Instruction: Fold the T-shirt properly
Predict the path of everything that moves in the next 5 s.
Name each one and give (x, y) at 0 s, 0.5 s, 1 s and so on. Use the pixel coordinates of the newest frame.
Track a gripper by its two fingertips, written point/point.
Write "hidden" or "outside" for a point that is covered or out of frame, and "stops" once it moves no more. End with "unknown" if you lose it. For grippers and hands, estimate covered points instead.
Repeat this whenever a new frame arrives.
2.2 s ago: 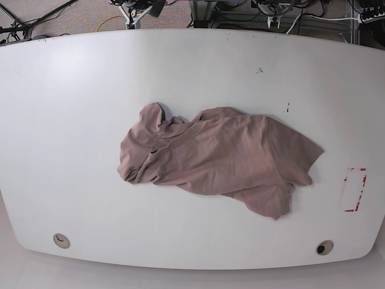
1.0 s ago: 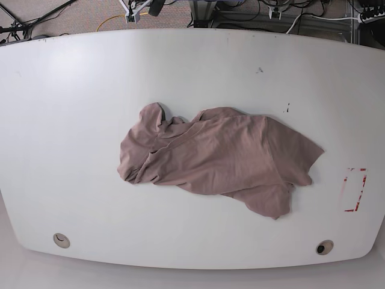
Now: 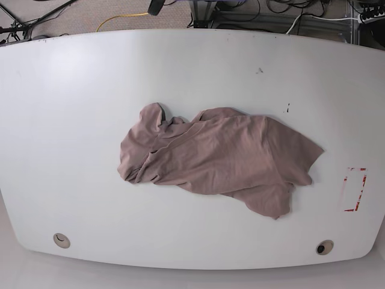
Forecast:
dusty pink T-shirt: (221, 156) (221, 156) (221, 156) (221, 156) (221, 156) (221, 156) (221, 156) (221, 156) (220, 158) (216, 162) (208, 185)
robot's left gripper: outside (311, 7)/(291, 1) (310, 31)/(288, 25) (313, 56)/(279, 52) (313, 68)/(279, 66) (315, 73)/(281, 69) (316, 75)/(282, 71) (318, 77)/(284, 72) (318, 80)/(284, 76) (343, 102)/(312, 109) (322, 121)/(289, 121)
robot's right gripper: outside outside (135, 30)/(133, 30) (138, 89)/(128, 90) (136, 143)/(122, 145) (147, 160)/(134, 162) (160, 164)/(147, 166) (164, 163)/(152, 163) (157, 164)/(156, 164) (143, 197)/(142, 197) (161, 274)/(159, 275)

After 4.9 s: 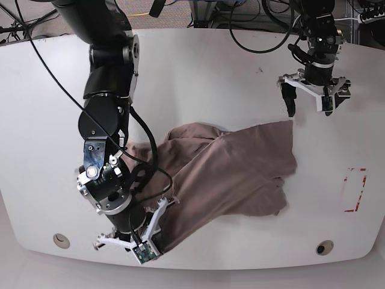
dusty pink T-shirt: (209, 176) (202, 220) (196, 238) (206, 232) (212, 228) (209, 229) (204, 229) (200, 230) stops
robot's left gripper: (326, 119)/(293, 119) (322, 121)/(289, 120) (316, 133)/(282, 131) (314, 144)/(280, 143) (294, 157)/(262, 154) (274, 179)/(245, 175) (258, 182)/(230, 176) (252, 187)/(224, 180) (247, 189)/(231, 185) (234, 187)/(233, 187) (261, 191)/(260, 191)
robot's right gripper: (157, 256)/(155, 256) outside outside outside outside outside outside outside outside outside outside

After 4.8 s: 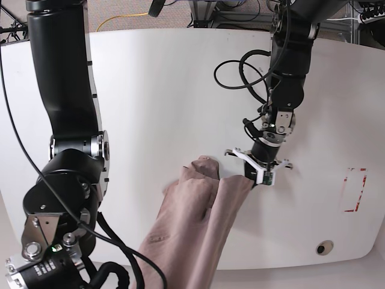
dusty pink T-shirt: (190, 232) (212, 229) (233, 227) (244, 235) (208, 187) (210, 150) (211, 126) (211, 120) (212, 117) stops
robot's left gripper: (245, 190)/(244, 190) (289, 200)/(288, 200) (354, 230)/(353, 230) (366, 246)/(365, 246) (334, 186)/(333, 186) (336, 111)/(335, 111) (348, 89)/(347, 89) (346, 85)/(346, 85) stops
robot's right gripper: outside outside outside outside (73, 213)/(72, 213) (79, 133)/(77, 134) (89, 97)/(88, 97) (99, 77)/(91, 78) (110, 74)/(87, 75) (109, 81)/(93, 77) (93, 98)/(79, 93)

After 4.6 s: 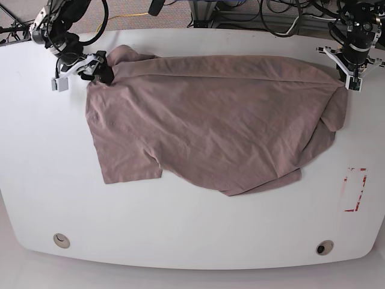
dusty pink T-shirt: (212, 116) (212, 116) (212, 116) (212, 116) (212, 116) (212, 116) (212, 116) (212, 116) (214, 115) (219, 112) (223, 114)
robot's left gripper: (347, 85)/(346, 85) (347, 85)/(346, 85) (346, 85)/(346, 85) (355, 88)/(338, 84) (358, 107)/(328, 99) (375, 152)/(347, 155) (344, 171)/(321, 179) (313, 177)/(293, 188) (293, 184)/(282, 190) (292, 181)/(292, 181) (318, 179)/(317, 179)
robot's right gripper: (107, 85)/(92, 81) (91, 96)/(78, 91) (102, 98)/(88, 94) (107, 101)/(104, 100) (106, 99)/(106, 99) (106, 99)/(106, 99) (106, 99)/(106, 99) (106, 99)/(106, 99) (106, 99)/(106, 99) (105, 101)/(104, 101) (90, 112)/(89, 112)

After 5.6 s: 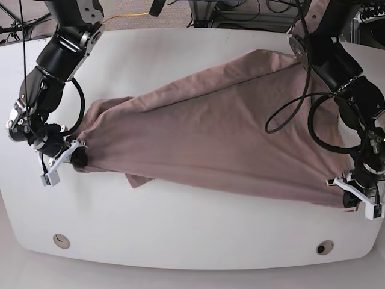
dusty pink T-shirt: (236, 132) (247, 190) (217, 253) (145, 231) (114, 220) (118, 209) (146, 175) (209, 133) (186, 129) (180, 130) (179, 130)
robot's left gripper: (351, 210)/(350, 210) outside outside outside (354, 223)/(353, 223) (358, 211)/(358, 211) outside outside (368, 198)/(368, 198) (302, 174)/(291, 173) (267, 176)/(242, 176)
robot's right gripper: (82, 167)/(82, 167) (72, 245)/(72, 245) outside outside (68, 172)/(68, 172) (112, 142)/(111, 142) (212, 120)/(211, 120) (230, 100)/(230, 100) (162, 117)/(162, 117) (143, 122)/(142, 123) (142, 123)/(142, 123)

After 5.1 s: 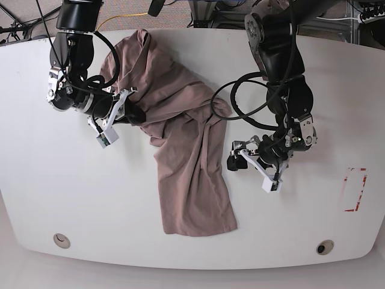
dusty pink T-shirt: (179, 130) (179, 130) (176, 136) (177, 150) (191, 166) (218, 201) (253, 248) (223, 231) (218, 189) (217, 155) (220, 134)
robot's left gripper: (259, 175)/(235, 174) (228, 177)/(208, 181) (213, 175)/(212, 175) (262, 172)/(261, 172) (298, 188)/(298, 188) (339, 262)/(339, 262) outside (341, 280)/(340, 280) (317, 197)/(316, 197) (323, 131)/(323, 131) (327, 83)/(326, 82)
robot's right gripper: (142, 123)/(142, 123) (142, 124)/(142, 124) (132, 127)/(132, 127) (96, 137)/(96, 137) (110, 184)/(110, 184) (98, 255)/(97, 255) outside (74, 262)/(74, 262) (82, 173)/(82, 173) (103, 123)/(102, 123) (104, 93)/(104, 93)

